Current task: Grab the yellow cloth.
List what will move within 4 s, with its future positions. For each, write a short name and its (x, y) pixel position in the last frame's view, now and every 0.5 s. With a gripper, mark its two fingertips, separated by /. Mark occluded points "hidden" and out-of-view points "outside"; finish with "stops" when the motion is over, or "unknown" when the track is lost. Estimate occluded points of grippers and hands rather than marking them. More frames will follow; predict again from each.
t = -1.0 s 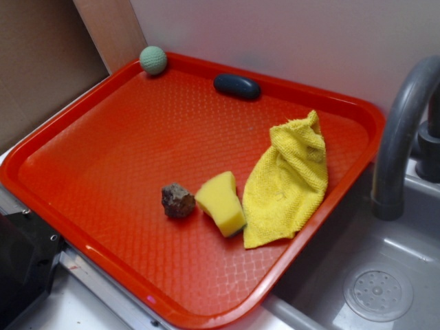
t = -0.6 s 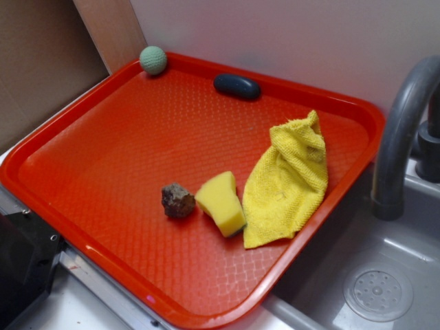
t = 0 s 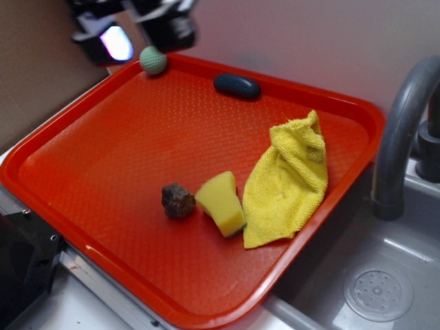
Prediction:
yellow cloth: (287, 183) (287, 183) (287, 183) (288, 183) (289, 182) (286, 179) (283, 177) (214, 97) (129, 10)
yellow sponge: (221, 204) (221, 204) (221, 204) (222, 204) (223, 204) (224, 205) (225, 206) (208, 173) (161, 133)
black robot gripper: (122, 60)/(165, 51) (150, 71)/(196, 57) (186, 84)/(234, 70) (250, 132)/(298, 131) (259, 140)/(298, 139) (261, 138)/(284, 137) (263, 136)/(270, 135) (184, 57)/(191, 56) outside

